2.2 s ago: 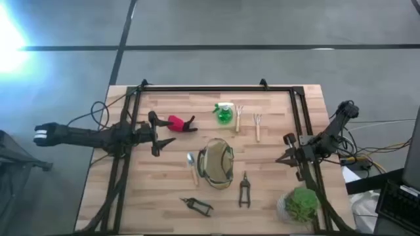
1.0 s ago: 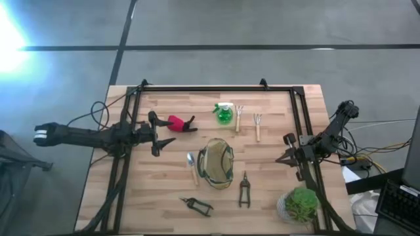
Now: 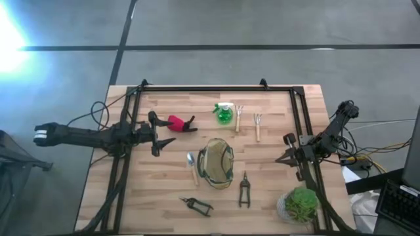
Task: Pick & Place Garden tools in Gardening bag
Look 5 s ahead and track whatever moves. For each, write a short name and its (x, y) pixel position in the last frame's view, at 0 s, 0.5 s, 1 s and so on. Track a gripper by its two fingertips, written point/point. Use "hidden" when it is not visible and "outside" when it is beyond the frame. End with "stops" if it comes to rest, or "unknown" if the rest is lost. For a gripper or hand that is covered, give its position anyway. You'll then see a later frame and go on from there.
robot's right gripper: (276, 162)/(276, 162) (276, 162)/(276, 162) (277, 162)/(277, 161) (284, 155)/(284, 155) (291, 148)/(291, 148) (303, 136)/(303, 136) (296, 149)/(296, 149) (258, 125)/(258, 125) (230, 146)/(230, 146) (221, 150)/(221, 150) (214, 145)/(214, 145)

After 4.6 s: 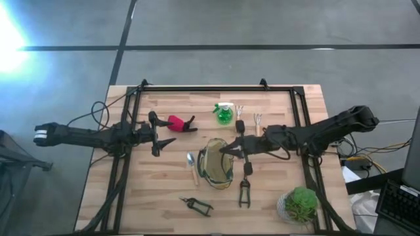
robot's right gripper: (219, 151)/(219, 151) (213, 145)/(213, 145) (219, 138)/(219, 138) (240, 125)/(240, 125) (247, 118)/(247, 118) (235, 117)/(235, 117) (226, 112)/(226, 112) (225, 107)/(225, 107) (224, 105)/(224, 105) (222, 101)/(223, 95) (222, 102)/(223, 95)

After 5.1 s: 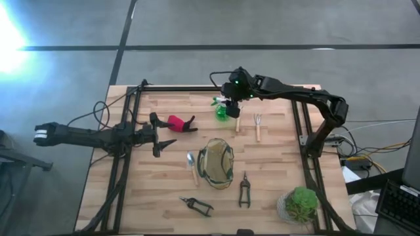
green spray bottle: (222, 109) (222, 110) (222, 109) (224, 108) (225, 104) (222, 116) (222, 131) (217, 137) (214, 143) (214, 150) (214, 151)
robot's right gripper: (221, 103)/(223, 95) (219, 105)/(220, 98) (218, 105)/(219, 99) (218, 103)/(219, 101) (222, 97)/(222, 96) (220, 108)/(220, 106) (221, 131)/(221, 129) (216, 132)/(215, 130) (214, 137)/(214, 135) (213, 144)/(213, 142) (213, 148)/(212, 146)

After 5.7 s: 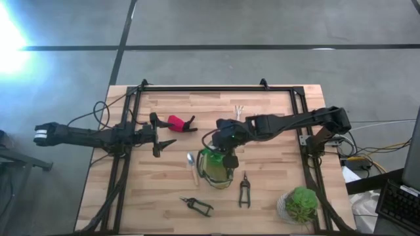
green spray bottle: (214, 154) (213, 155) (213, 155) (211, 152) (216, 142) stops
khaki gardening bag: (216, 164) (216, 164) (216, 164) (214, 163) (217, 152) stops
robot's right gripper: (213, 151)/(212, 149) (211, 151)/(211, 149) (211, 151)/(211, 149) (210, 144)/(210, 143) (213, 134)/(214, 133) (212, 136)/(213, 132) (212, 135)/(214, 129) (222, 129)/(223, 124) (235, 135)/(235, 132) (238, 147)/(238, 145) (245, 153)/(245, 152)

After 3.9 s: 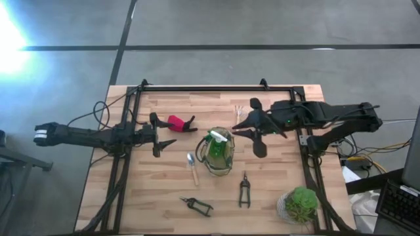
robot's left gripper: (175, 125)/(177, 140) (175, 125)/(177, 140) (175, 125)/(177, 140) (175, 125)/(177, 140) (175, 125)/(177, 140) (175, 125)/(177, 140) (175, 126)/(177, 140) (175, 126)/(177, 139) (174, 121)/(176, 133) (174, 121)/(177, 133) (171, 116)/(177, 129)
robot's right gripper: (234, 133)/(234, 130) (237, 144)/(237, 142) (243, 152)/(243, 151) (251, 152)/(251, 151) (259, 148)/(259, 147) (257, 145)/(257, 144) (257, 147)/(257, 146) (257, 143)/(257, 142) stops

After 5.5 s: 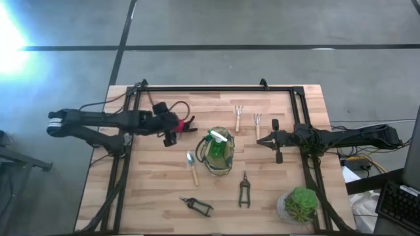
red and black glove: (180, 124) hidden hidden hidden hidden hidden (187, 103) (192, 109) (195, 116) (194, 121) (194, 132)
robot's left gripper: (174, 116)/(178, 129) (176, 118)/(177, 130) (179, 119)/(179, 132) (179, 123)/(179, 134) (180, 127)/(180, 129) (177, 123)/(177, 125) (179, 109)/(180, 112) (195, 110)/(196, 113) (194, 121)/(194, 124) (194, 125)/(194, 128) (193, 136)/(193, 139)

